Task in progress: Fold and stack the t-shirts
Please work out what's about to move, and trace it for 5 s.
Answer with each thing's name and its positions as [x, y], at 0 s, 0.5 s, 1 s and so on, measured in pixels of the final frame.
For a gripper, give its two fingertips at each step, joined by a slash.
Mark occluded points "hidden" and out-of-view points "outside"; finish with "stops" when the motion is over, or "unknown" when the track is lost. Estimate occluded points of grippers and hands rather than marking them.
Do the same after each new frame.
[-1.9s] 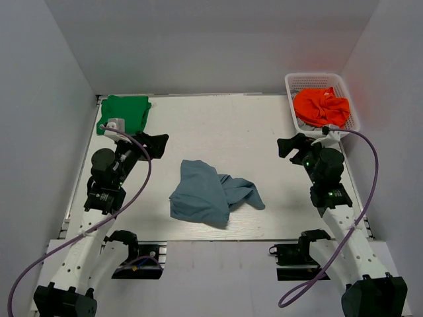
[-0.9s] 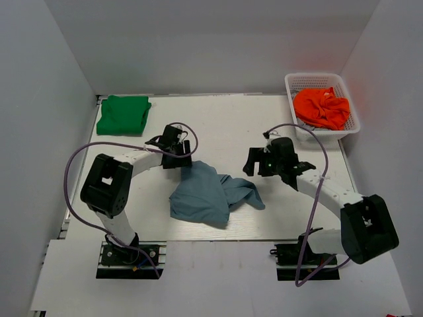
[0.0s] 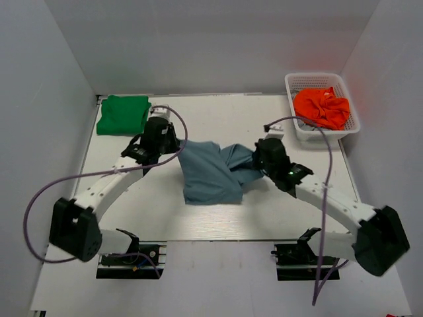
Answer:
blue-grey t-shirt: [216, 170] [217, 146] [212, 169] [210, 175] [210, 180] [210, 180] [211, 164] stops
robot's left gripper: [178, 142]/[178, 142] [137, 98]/[137, 98] [107, 98]/[107, 98] [155, 119]/[167, 113] [145, 143]/[164, 134] [159, 177]/[177, 169] [166, 156]/[183, 149] [135, 165]/[152, 152] [131, 179]/[142, 168] [139, 173]/[140, 173] [145, 177]/[145, 177]
robot's right gripper: [254, 154]/[254, 154] [303, 116]/[303, 116] [342, 103]/[342, 103] [289, 125]/[289, 125] [265, 135]/[286, 139] [253, 172]/[271, 177] [248, 148]/[265, 154] [256, 147]/[275, 152] [262, 152]/[280, 158] [266, 160]/[285, 167] [276, 169]/[294, 178]

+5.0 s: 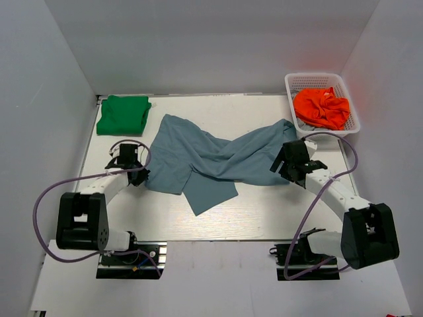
blue-grey t-shirt: [212, 162] [212, 162] [212, 157] [205, 145] [207, 161] [209, 178] [213, 188] [216, 185] [216, 184] [218, 165] [219, 155]
robot's left gripper: [145, 177]/[145, 177] [149, 172]/[149, 172] [146, 142]/[146, 142] [107, 86]/[107, 86] [10, 80]/[10, 80] [61, 31]/[61, 31] [146, 102]/[153, 98] [146, 120]/[163, 112] [162, 154]/[179, 148] [178, 122]/[195, 118] [179, 119]/[197, 116]
robot's right gripper: [276, 169]/[294, 178] [280, 179]/[285, 182] [287, 156]/[287, 156] [323, 111]/[323, 111] [397, 101]/[397, 101] [350, 82]/[350, 82] [270, 116]/[286, 121] [265, 126]/[283, 131] [260, 156]/[277, 163] [264, 152]/[280, 160] [263, 146]/[281, 152]

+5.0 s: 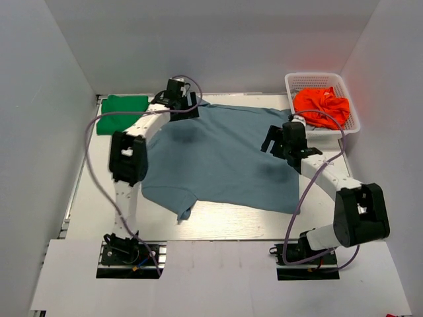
robot's left gripper: [179, 119]/[197, 116] [169, 204]/[189, 198] [180, 217]/[181, 217] [182, 173]/[182, 173] [167, 166]/[187, 166] [174, 184]/[191, 184] [182, 181]/[182, 181] [162, 211]/[162, 211] [155, 212]/[179, 206] [170, 160]/[190, 155] [169, 146]/[187, 141]
robot's right gripper: [263, 146]/[281, 152] [265, 161]/[283, 167] [266, 163]/[284, 170] [264, 166]/[282, 173] [261, 164]/[278, 170] [261, 164]/[278, 171] [261, 164]/[279, 171] [264, 165]/[282, 172] [264, 165]/[282, 172] [261, 153]/[278, 159] [258, 139]/[275, 144]

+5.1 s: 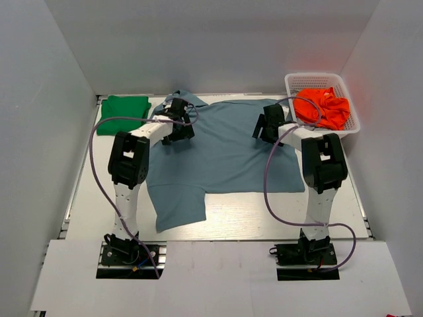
blue-grey t-shirt: [217, 153] [215, 151] [215, 151] [215, 151] [215, 151] [215, 151] [215, 152] [217, 150] [218, 142] [218, 135] [218, 134]
robot's left gripper: [169, 143]/[187, 138] [163, 152]/[182, 146] [153, 220]/[173, 210] [155, 226]/[165, 220] [162, 220]/[162, 220] [163, 222]/[163, 222] [163, 228]/[163, 228] [177, 195]/[177, 195] [178, 139]/[178, 139] [170, 118]/[170, 118] [153, 116]/[168, 107]
robot's right gripper: [258, 137]/[275, 142] [263, 139]/[282, 145] [265, 149]/[282, 157] [268, 152]/[286, 161] [282, 174]/[300, 185] [287, 187]/[300, 196] [294, 193]/[294, 193] [288, 187]/[288, 187] [287, 150]/[287, 150] [288, 137]/[288, 137] [285, 131]/[295, 137]

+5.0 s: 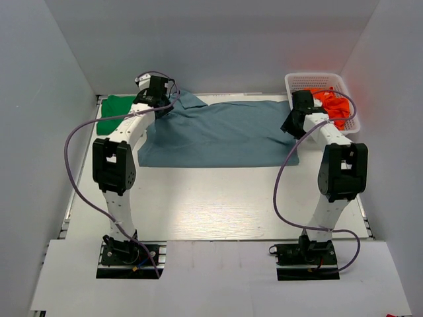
blue-grey t-shirt: [218, 134] [218, 134] [215, 142] [208, 159] [210, 164] stops
robot's left gripper: [156, 115]/[166, 109] [157, 131]/[174, 122] [157, 160]/[174, 152] [150, 199]/[168, 188] [163, 164]/[176, 157] [164, 172]/[171, 169] [169, 168]/[169, 168] [171, 162]/[171, 162] [169, 162]/[179, 161] [172, 173]/[172, 173] [176, 170]/[176, 170]
robot's right gripper: [286, 132]/[295, 137] [275, 134]/[292, 142] [264, 149]/[280, 156] [262, 176]/[279, 182] [257, 176]/[275, 181] [256, 174]/[274, 178] stops

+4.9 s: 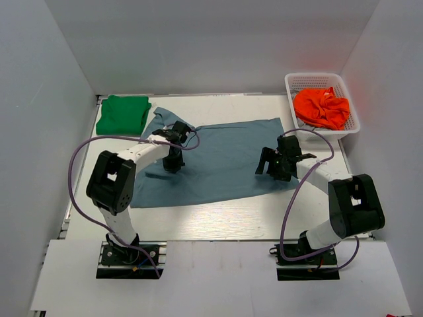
blue-grey t-shirt: [210, 162] [210, 163] [210, 163] [210, 163] [210, 163] [210, 163] [211, 164] [211, 164] [211, 164] [212, 167] [213, 172]
robot's left gripper: [174, 172]/[174, 172] [178, 162]/[185, 162] [169, 130]/[189, 127] [159, 117]/[176, 112] [161, 119]/[173, 116] [169, 114]/[169, 114] [167, 119]/[167, 119] [166, 121]/[166, 121] [165, 129]/[165, 129] [156, 135]/[156, 135] [154, 155]/[154, 155]
robot's right gripper: [257, 172]/[274, 177] [257, 172]/[275, 177] [259, 161]/[278, 165] [261, 128]/[279, 133] [260, 125]/[278, 129] [258, 118]/[276, 124] [260, 118]/[275, 123] [260, 117]/[273, 122] [268, 121]/[268, 121] [272, 125]/[272, 125] [275, 128]/[275, 128]

